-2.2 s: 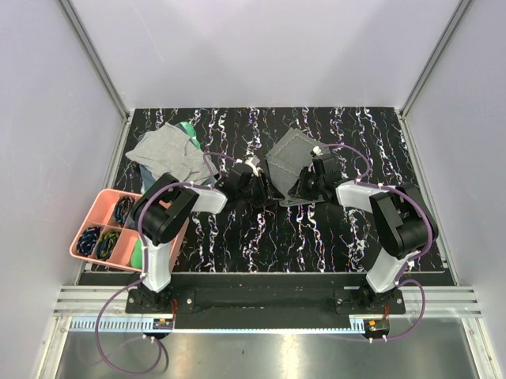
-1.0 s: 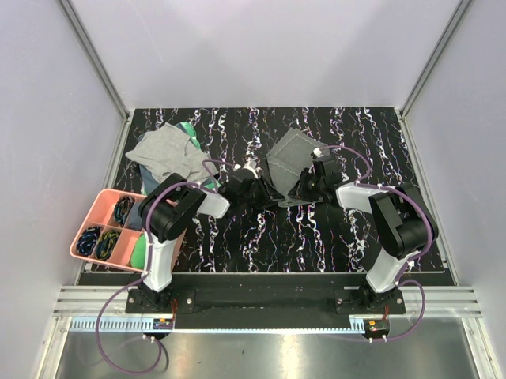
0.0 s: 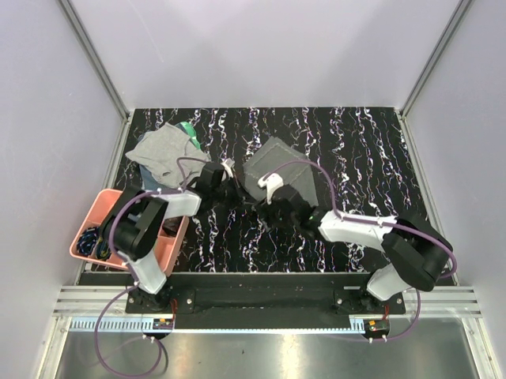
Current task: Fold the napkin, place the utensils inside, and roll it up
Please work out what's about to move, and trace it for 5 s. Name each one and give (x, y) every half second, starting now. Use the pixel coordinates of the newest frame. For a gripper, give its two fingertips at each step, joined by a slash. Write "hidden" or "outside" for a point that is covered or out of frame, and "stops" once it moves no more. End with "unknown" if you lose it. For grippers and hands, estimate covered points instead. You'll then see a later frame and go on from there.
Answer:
dark gray folded napkin: (281, 176) (273, 183) (271, 185) (270, 186) (270, 187) (269, 189) stops
robot's left gripper: (258, 203)/(258, 203) (246, 211)/(246, 211) (245, 215)/(245, 215) (244, 214)/(244, 214) (236, 217)/(244, 212) (226, 207)/(238, 199) (223, 212)/(236, 205) (224, 214)/(237, 208) stops
robot's right gripper: (259, 219)/(274, 208) (250, 224)/(267, 206) (250, 228)/(264, 210) (250, 221)/(255, 214) (250, 219)/(251, 218) (250, 227)/(258, 213) (280, 199)/(299, 198) (290, 219)/(306, 224) (291, 225)/(300, 230) (291, 225)/(294, 226) (286, 205)/(287, 205)

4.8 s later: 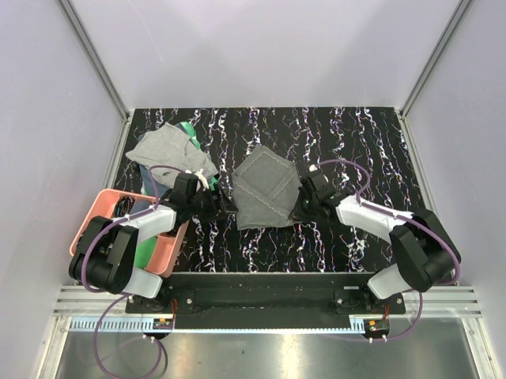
robot's left gripper: (225, 216)/(238, 210) (225, 216)/(238, 210) (228, 218)/(241, 212) (237, 223)/(248, 216) (244, 227)/(252, 222) (248, 225)/(249, 224) (248, 221)/(248, 221) (246, 219)/(246, 219) (243, 218)/(243, 218) (242, 220)/(244, 219) (236, 214)/(247, 207)
robot's right gripper: (290, 217)/(290, 218) (290, 199)/(291, 199) (298, 211)/(299, 211) (292, 208)/(308, 207) (287, 202)/(308, 200) (264, 221)/(284, 211) (247, 236)/(262, 217) (247, 227)/(258, 210) (259, 222)/(265, 214) (259, 220)/(259, 219) (264, 226)/(264, 226)

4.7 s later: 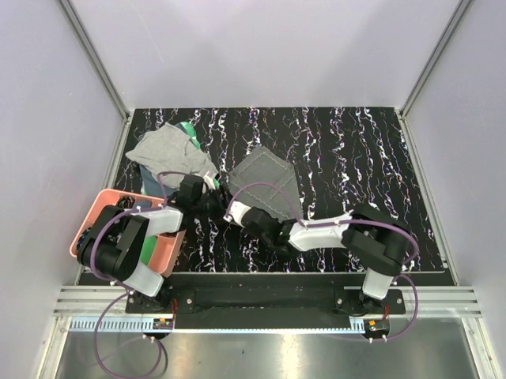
dark gray folded napkin: (265, 190) (266, 197) (266, 201) (267, 204) (267, 205) (267, 205) (267, 205) (266, 205) (263, 205) stops
robot's left gripper: (238, 217)/(247, 210) (231, 212)/(244, 206) (225, 215)/(239, 212) (232, 214)/(246, 220) (240, 217)/(253, 226) (239, 223)/(252, 233) (240, 225)/(242, 226) (240, 227)/(240, 227) (236, 228)/(236, 228) stops
robot's right gripper: (260, 222)/(260, 222) (263, 225)/(263, 225) (262, 233)/(262, 233) (259, 234)/(259, 234) (259, 234)/(259, 234) (259, 234)/(259, 234) (259, 234)/(259, 234) (260, 229)/(267, 225) (258, 236)/(270, 219) (252, 234)/(262, 216) (252, 230)/(252, 230)

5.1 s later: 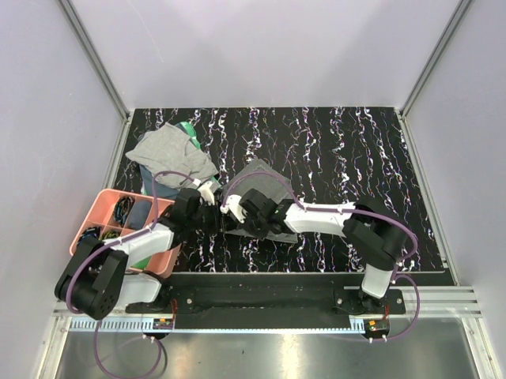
robot's left gripper: (230, 227)/(239, 227) (223, 225)/(239, 226) (225, 228)/(241, 229) (229, 227)/(244, 229) (234, 230)/(240, 231) (237, 230)/(237, 230) stops
robot's right gripper: (252, 233)/(252, 233) (256, 234)/(256, 234) (256, 238)/(256, 238) (256, 238)/(256, 238) (256, 237)/(256, 237) (254, 232)/(261, 226) (267, 225)/(279, 210) (265, 234)/(275, 218) (263, 243)/(272, 226) (271, 235)/(271, 235) (265, 245)/(265, 245)

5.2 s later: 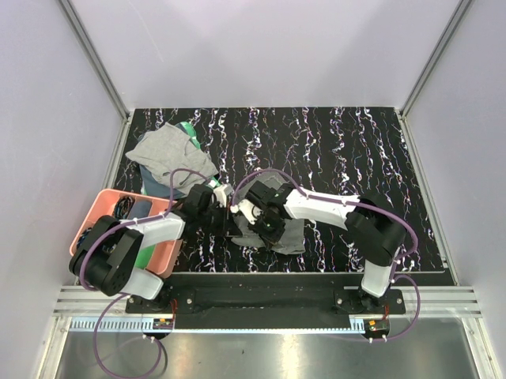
robot's left gripper: (242, 235)/(242, 235) (243, 239)/(243, 239) (243, 239)/(243, 239) (241, 240)/(241, 240) (241, 240)/(241, 240) (234, 239)/(244, 239) (227, 236)/(244, 236) (232, 237)/(244, 236) (238, 237)/(238, 237) (235, 239)/(235, 239) (234, 240)/(234, 240)
robot's right gripper: (268, 248)/(268, 248) (271, 244)/(271, 244) (266, 240)/(272, 236) (255, 241)/(264, 227) (254, 243)/(262, 232) (257, 240)/(258, 239) (255, 239)/(255, 239) (255, 240)/(255, 239) (254, 241)/(256, 238) (253, 246)/(263, 227) (251, 251)/(260, 229)

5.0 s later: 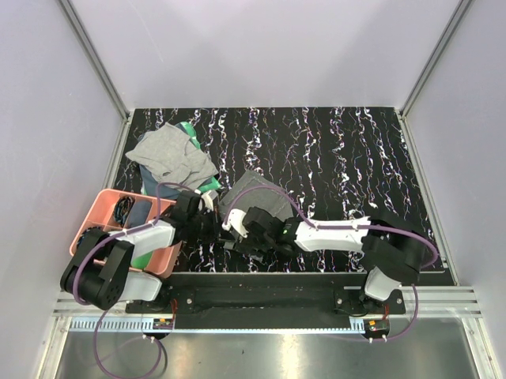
dark gray folded napkin: (259, 216) (260, 217) (261, 218) (264, 220) (265, 223) (264, 223) (265, 222) (266, 222) (266, 224) stops
robot's left gripper: (234, 240)/(234, 240) (234, 238)/(236, 237) (221, 237)/(236, 233) (220, 235)/(238, 231) (230, 239)/(246, 237) (232, 239)/(243, 236) (237, 237)/(239, 236) (239, 236)/(241, 235) (238, 238)/(240, 237) (237, 238)/(239, 238) (229, 233)/(243, 231)
robot's right gripper: (250, 251)/(259, 228) (253, 246)/(255, 239) (252, 247)/(254, 243) (254, 250)/(255, 248) (253, 250)/(254, 250) (253, 249)/(254, 249) (251, 247)/(254, 246) (259, 235)/(270, 220) (259, 251)/(270, 236) (262, 255)/(265, 252) (263, 254)/(264, 253)

